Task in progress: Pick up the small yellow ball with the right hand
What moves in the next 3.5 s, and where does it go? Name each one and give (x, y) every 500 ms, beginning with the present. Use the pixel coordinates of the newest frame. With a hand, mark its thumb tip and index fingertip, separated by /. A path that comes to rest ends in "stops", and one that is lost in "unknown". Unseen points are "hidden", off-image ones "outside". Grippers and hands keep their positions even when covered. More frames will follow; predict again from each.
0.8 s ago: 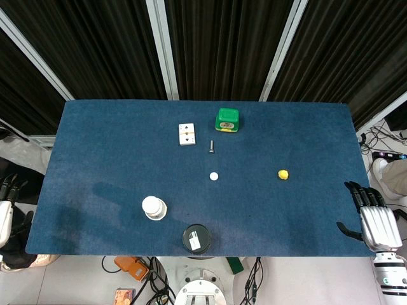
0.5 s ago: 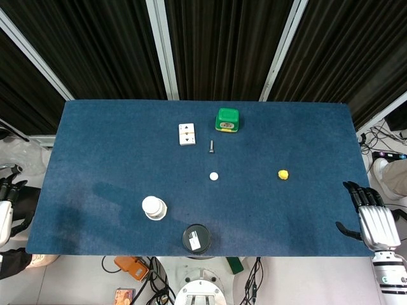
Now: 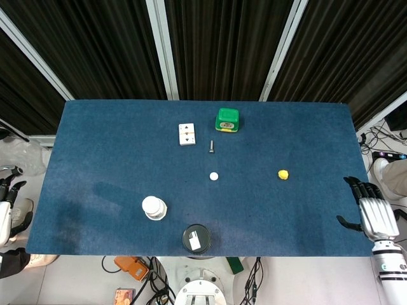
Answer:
small yellow ball: (283, 175) (283, 175) (283, 175) (283, 175) (283, 175) (283, 173) (284, 168) (278, 158)
right robot hand: (337, 216)/(344, 177) (325, 201)/(326, 170) (304, 191)/(304, 167) (292, 185)/(292, 166) (286, 183)/(286, 168) (282, 178)/(283, 168) (282, 173)/(282, 163) (276, 163)/(274, 154)

